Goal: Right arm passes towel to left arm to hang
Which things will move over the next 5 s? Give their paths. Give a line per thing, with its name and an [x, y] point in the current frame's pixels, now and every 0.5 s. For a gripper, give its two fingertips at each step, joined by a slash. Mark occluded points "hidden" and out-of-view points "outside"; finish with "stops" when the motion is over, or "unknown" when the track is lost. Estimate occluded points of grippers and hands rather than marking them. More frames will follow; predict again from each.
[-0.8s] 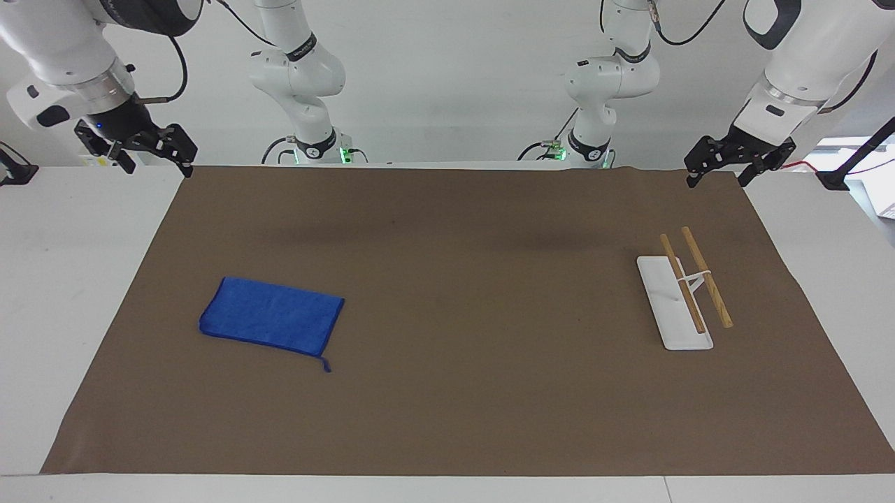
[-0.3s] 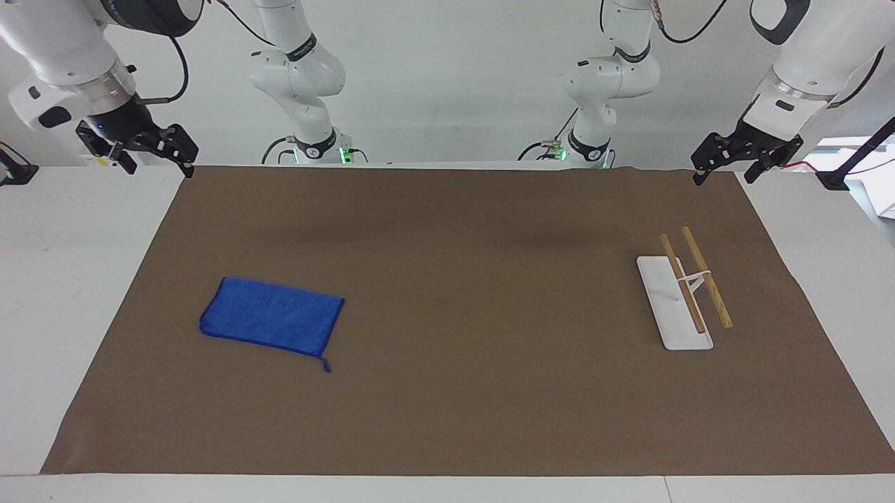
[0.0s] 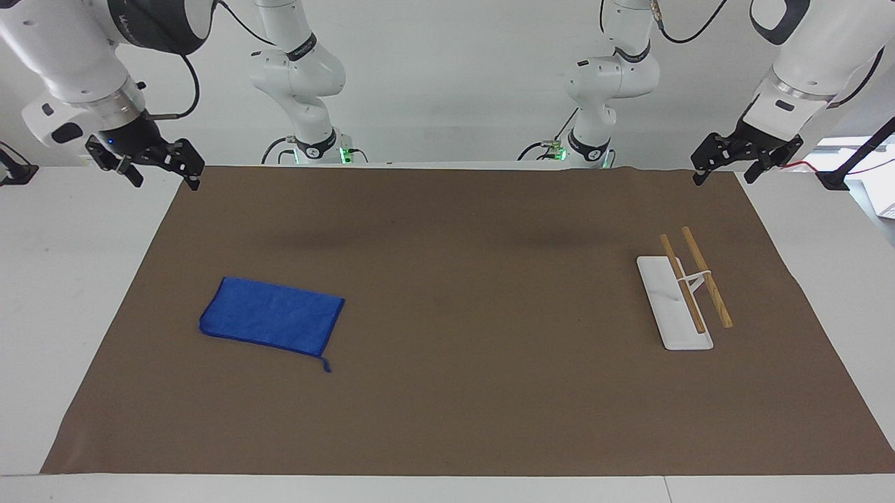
blue towel: [273, 316] [273, 316] [273, 316] [273, 316] [273, 316] [273, 316] [299, 318] [356, 301] [439, 269] [477, 260] [489, 258]
robot's left gripper: [700, 181]/[748, 179] [700, 181]/[748, 179] [700, 181]/[748, 179] [700, 181]/[748, 179] [700, 181]/[748, 179] [700, 181]/[748, 179] [700, 175]/[746, 171] [701, 186]/[739, 171] [635, 221]/[661, 197] [571, 249]/[583, 220] [541, 261]/[551, 232]
robot's right gripper: [142, 184]/[194, 188] [217, 275]/[262, 277] [252, 304]/[292, 307] [258, 304]/[295, 307] [259, 300]/[292, 303] [267, 300]/[288, 302] [279, 300]/[281, 300] [344, 276]/[346, 276] [437, 247]/[439, 248] [479, 241]/[480, 242] [487, 238]/[488, 240]

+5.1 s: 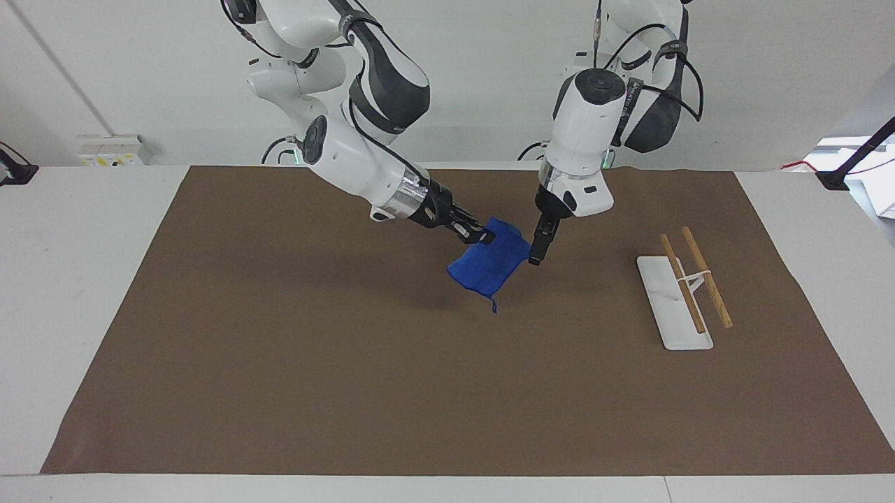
blue towel: [489, 258] [489, 260] [489, 260] [501, 275] [522, 269] [583, 250] [627, 252] [687, 272] [699, 278] [698, 274] [687, 282]
robot's left gripper: [535, 263]/[545, 234] [528, 263]/[534, 246] [529, 258]/[530, 256] [531, 258]/[531, 257] [539, 246]/[539, 245] [615, 214]/[616, 213] [675, 215]/[676, 214] [740, 234]/[740, 234] [766, 249]/[767, 249] [763, 239]/[764, 239] [752, 246]/[767, 224]
robot's right gripper: [489, 238]/[490, 239] [490, 240]/[491, 241] [490, 241]/[491, 242] [492, 237]/[497, 242] [418, 263]/[449, 273] [218, 265]/[262, 271] [151, 188]/[207, 199] [156, 167]/[211, 174] stops

